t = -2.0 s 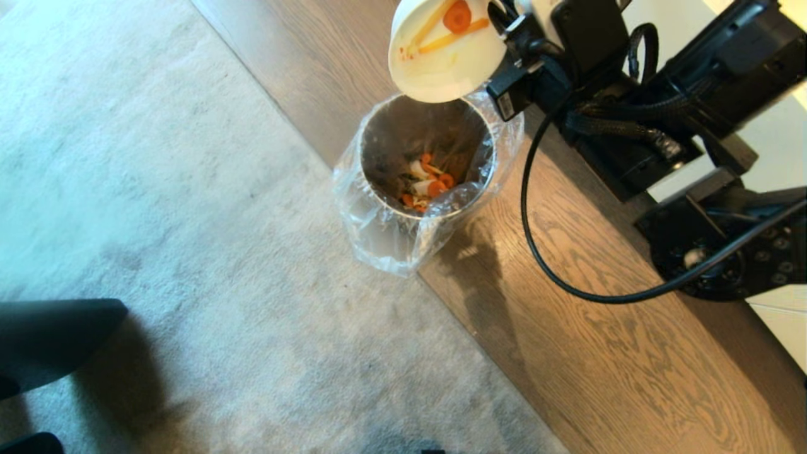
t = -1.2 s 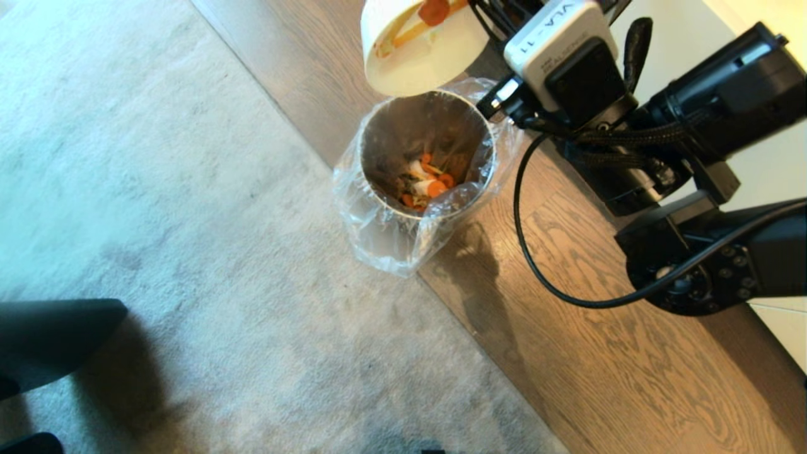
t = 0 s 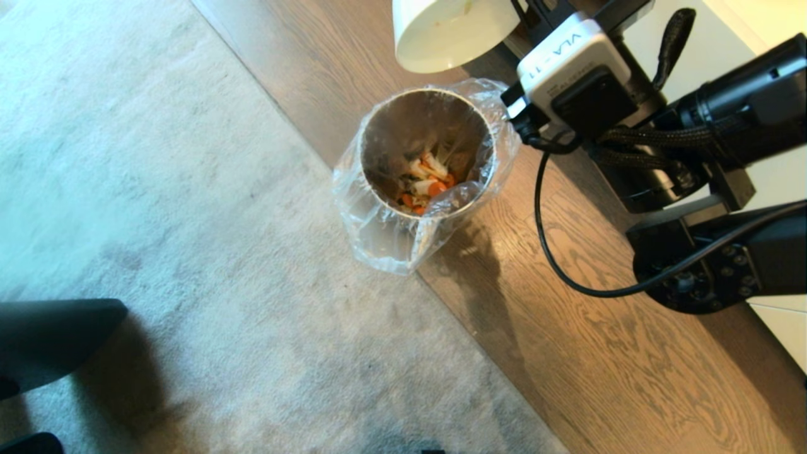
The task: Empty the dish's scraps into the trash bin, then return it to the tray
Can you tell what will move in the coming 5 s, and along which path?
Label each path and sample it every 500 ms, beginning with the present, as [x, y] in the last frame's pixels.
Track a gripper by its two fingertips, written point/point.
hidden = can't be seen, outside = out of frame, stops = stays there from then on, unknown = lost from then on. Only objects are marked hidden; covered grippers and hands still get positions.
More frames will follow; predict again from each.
white bowl: [456, 11] [460, 7] [492, 9] [560, 28] [649, 108] [701, 184] [716, 249] [699, 331] [707, 368] [718, 416] [734, 448]
robot's right gripper: outside outside outside outside [718, 46]/[721, 43] [781, 162]/[783, 160] [772, 205]/[775, 203] [744, 291]/[746, 288] [750, 331]/[752, 330] [758, 410]/[759, 408] outside

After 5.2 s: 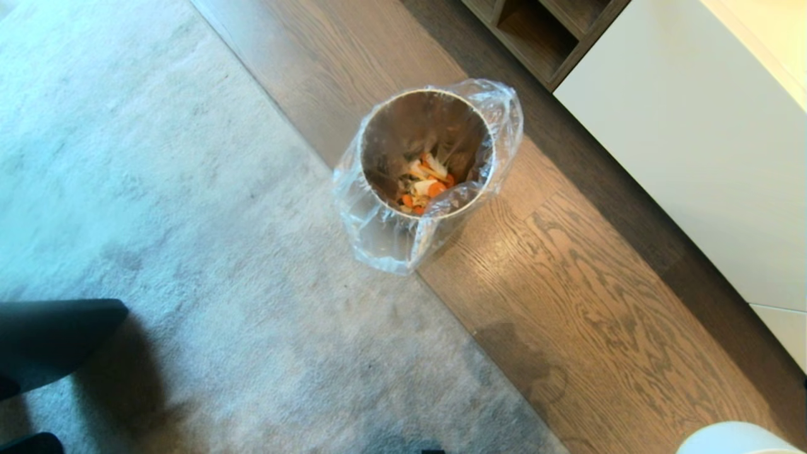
white bowl: [743, 453] [757, 453] stops
vegetable scraps: [431, 168] [431, 168] [431, 168] [431, 168] [431, 174] [429, 185] [427, 203] [426, 223] [425, 242] [424, 260] [423, 278]

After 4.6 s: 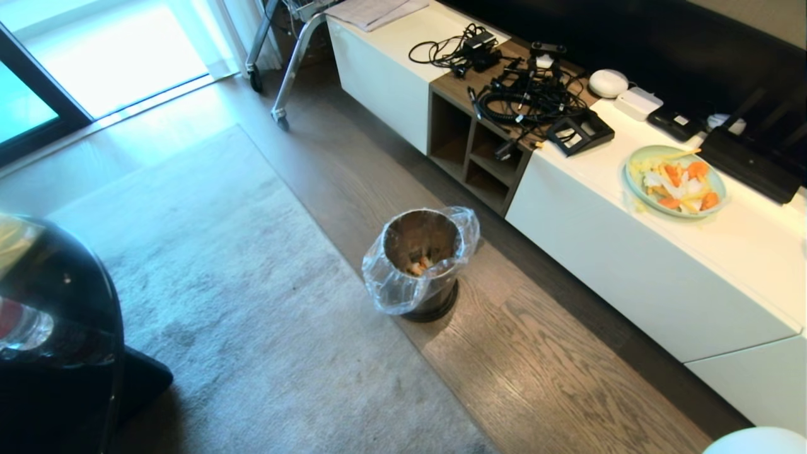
vegetable scraps: [424, 264] [422, 281] [421, 299] hidden hidden hidden hidden hidden hidden hidden hidden

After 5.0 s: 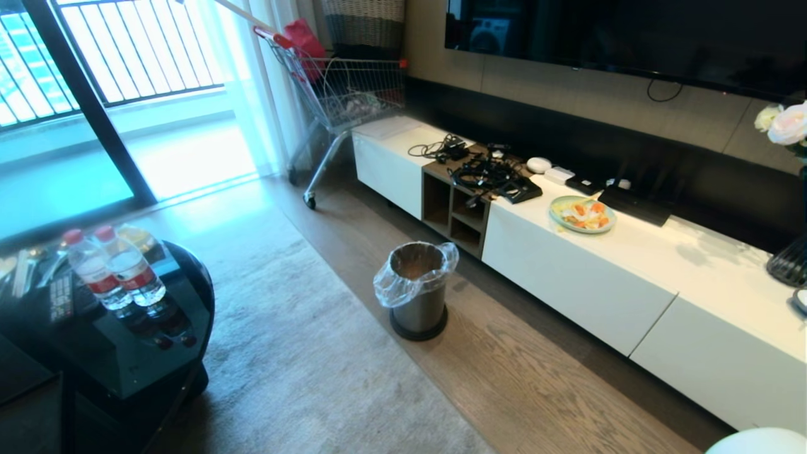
white bowl: [762, 453] [762, 453] [762, 453] [762, 453] [762, 453] [762, 453] [762, 453] [762, 453] [762, 453] [762, 452] [738, 407]

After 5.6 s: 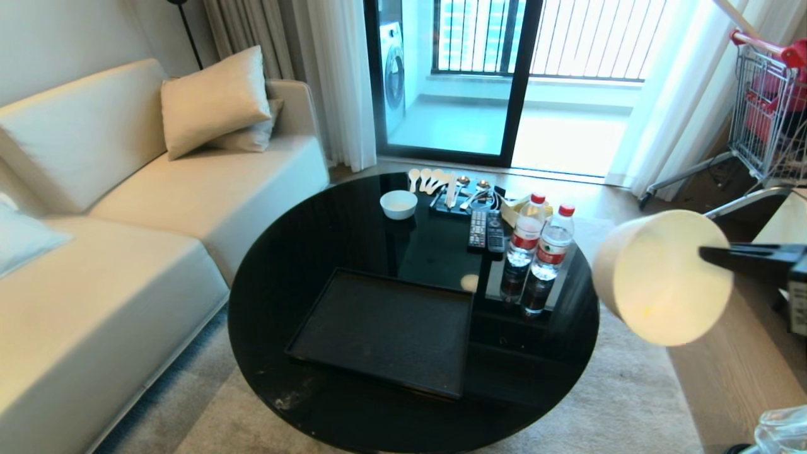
white bowl: [663, 277] [576, 294] [489, 310] [432, 318] [434, 313] stops
robot's right gripper: [695, 251]/[696, 250] [511, 243]/[512, 243] [467, 305]/[468, 305] [458, 315]/[459, 316] [459, 311]/[460, 311] [453, 318]/[476, 321] [446, 314]/[484, 320] [459, 279]/[506, 282] [498, 230]/[533, 227] [587, 218]/[588, 218] [744, 232]/[746, 232]

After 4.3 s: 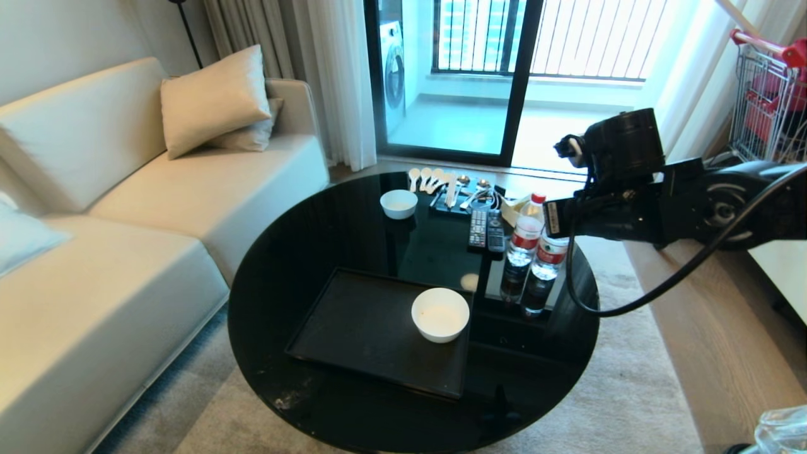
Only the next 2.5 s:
robot's right gripper: [558, 214]/[559, 214] [690, 215]/[692, 214] outside outside outside outside

